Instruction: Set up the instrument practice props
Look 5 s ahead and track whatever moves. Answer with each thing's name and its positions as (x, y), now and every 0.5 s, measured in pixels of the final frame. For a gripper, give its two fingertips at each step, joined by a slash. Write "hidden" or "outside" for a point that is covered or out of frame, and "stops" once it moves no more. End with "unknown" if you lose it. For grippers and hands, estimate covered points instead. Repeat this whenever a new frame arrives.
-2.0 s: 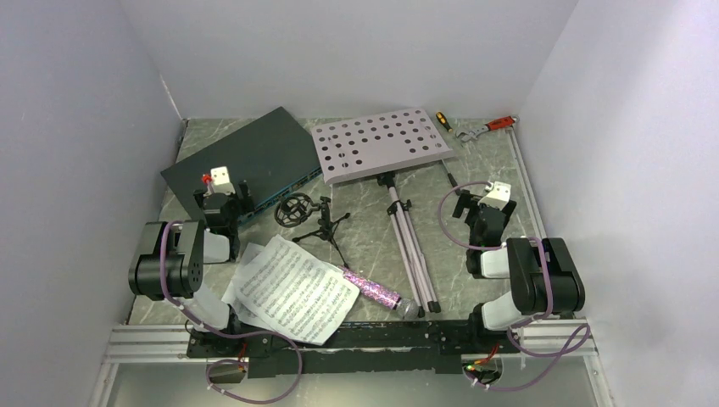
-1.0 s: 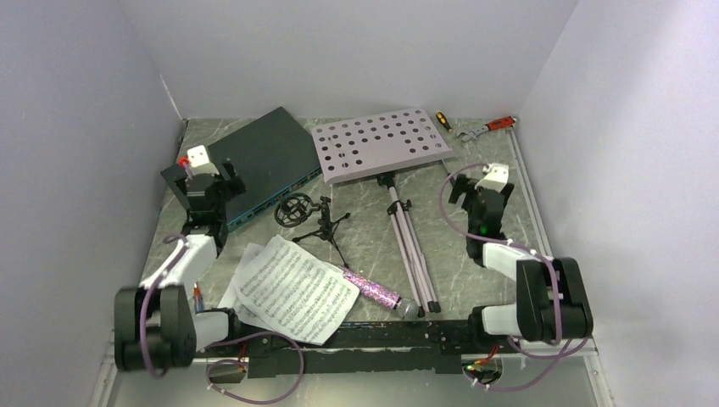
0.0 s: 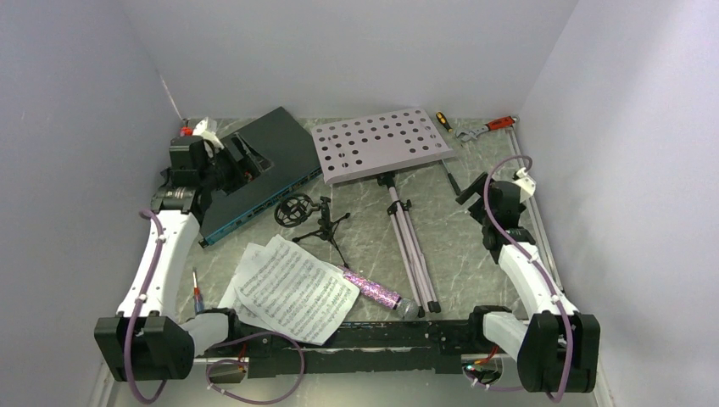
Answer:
pink perforated music stand: (389, 171) (389, 171) (389, 171) (389, 171) (389, 171) (389, 171) (389, 171) (389, 171) (389, 170) (394, 165) (397, 158)
robot's left gripper: (249, 177)/(272, 163) (313, 157)/(337, 152) (333, 172)/(360, 170) (327, 175)/(354, 172) (319, 170)/(340, 161) (310, 174)/(326, 159) (320, 179)/(332, 164) (331, 165)/(335, 157) (336, 154)/(336, 154) (344, 150)/(344, 150) (354, 139)/(354, 139)
robot's right gripper: (463, 193)/(487, 213) (436, 206)/(460, 220) (393, 218)/(422, 218) (393, 231)/(417, 228) (396, 236)/(418, 234) (396, 238)/(416, 236) (396, 239)/(414, 236) (395, 239)/(412, 236) (392, 238)/(417, 235) (395, 238)/(412, 236) (397, 234)/(414, 233)

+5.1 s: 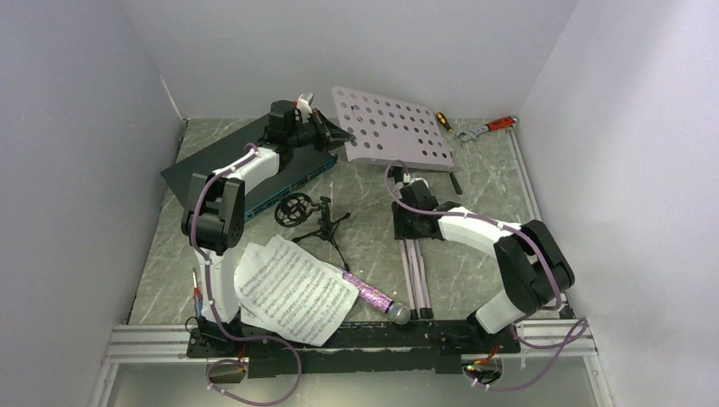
pink perforated music stand: (398, 156) (404, 147) (411, 124) (413, 101) (416, 79) (420, 79) (425, 81) (439, 96) (460, 106) (468, 110) (466, 112)
robot's left gripper: (355, 138)/(355, 138) (365, 135)/(365, 135) (373, 123)/(373, 123) (374, 112)/(374, 112) (370, 113)/(370, 113) (376, 121)/(376, 121) (373, 138)/(373, 138) (382, 158)/(382, 158) (384, 175)/(384, 175) (383, 181)/(390, 193) (380, 181)/(389, 194)
robot's right gripper: (397, 234)/(414, 233) (403, 235)/(421, 234) (410, 224)/(428, 222) (409, 205)/(427, 202) (406, 186)/(425, 182) (406, 172)/(426, 168) (403, 172)/(423, 169) (411, 182)/(432, 179) (416, 191)/(436, 188) stops

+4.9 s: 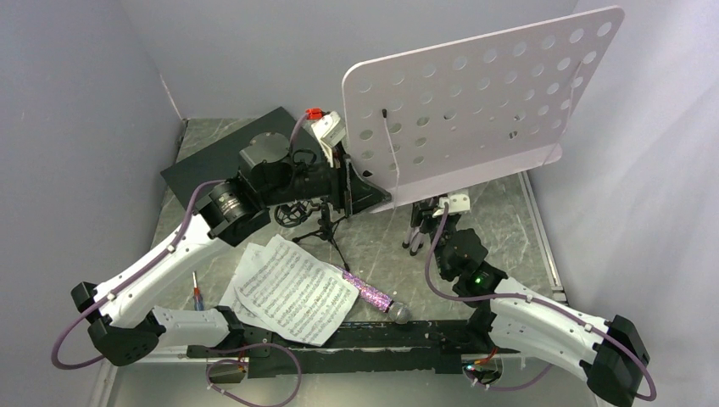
pink perforated music stand: (469, 111) (457, 114) (444, 110) (446, 107) (436, 95) (410, 101) (418, 104) (422, 105) stops
robot's left gripper: (382, 182)/(391, 195) (377, 179)/(381, 186) (378, 178)/(378, 178) (380, 168)/(380, 168) (373, 164)/(373, 164) (360, 167)/(360, 167) (366, 169)/(366, 169) stops
robot's right gripper: (414, 194)/(435, 191) (409, 196)/(430, 192) (407, 197)/(427, 193) (405, 191)/(426, 188) (382, 166)/(403, 164) (378, 171)/(398, 167) (384, 181)/(404, 176) (376, 190)/(410, 181) (393, 196)/(422, 192) (400, 202)/(415, 200) (398, 197)/(404, 195)

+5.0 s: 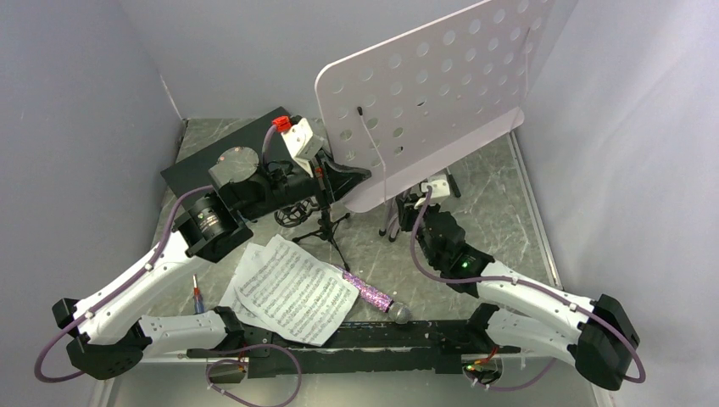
robot's left gripper: (371, 172)/(371, 172) (368, 172)/(368, 172) (371, 171)/(371, 171) (367, 170)/(367, 170) (364, 168)/(364, 168) (366, 169)/(366, 169) (368, 172)/(369, 174) (364, 168)/(374, 185) (345, 170)/(366, 202) (331, 214)/(346, 247) (355, 223)/(373, 247)

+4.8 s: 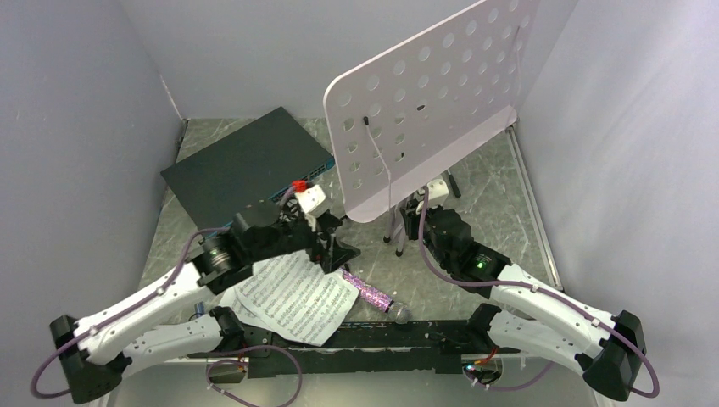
robot's left gripper: (343, 223)/(360, 250) (354, 193)/(370, 210) (377, 157)/(379, 183) (403, 153)/(400, 176) (417, 158)/(416, 176) (424, 165)/(423, 178) (424, 168)/(424, 173) (419, 164)/(419, 170) (415, 159)/(417, 164) stops

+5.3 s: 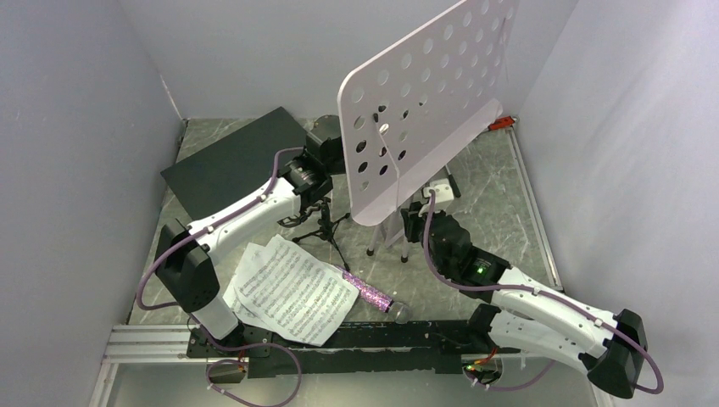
pink perforated music stand: (424, 107) (424, 107) (425, 110) (428, 109) (434, 106) (432, 109) (431, 110) (429, 106) (427, 99) (430, 91) (428, 89)
robot's left gripper: (421, 159)/(423, 164) (422, 158)/(424, 163) (421, 151)/(423, 156) (423, 147)/(425, 153) (425, 145)/(427, 150) (427, 147)/(429, 152) (427, 146)/(429, 151) (425, 137)/(427, 142) (427, 131)/(429, 136) stops
robot's right gripper: (405, 209)/(410, 208) (406, 208)/(411, 207) (409, 202)/(414, 201) (410, 202)/(415, 201) (412, 202)/(418, 201) (416, 204)/(423, 203) (418, 204)/(425, 203) (419, 202)/(427, 202) (424, 202)/(432, 202) stops

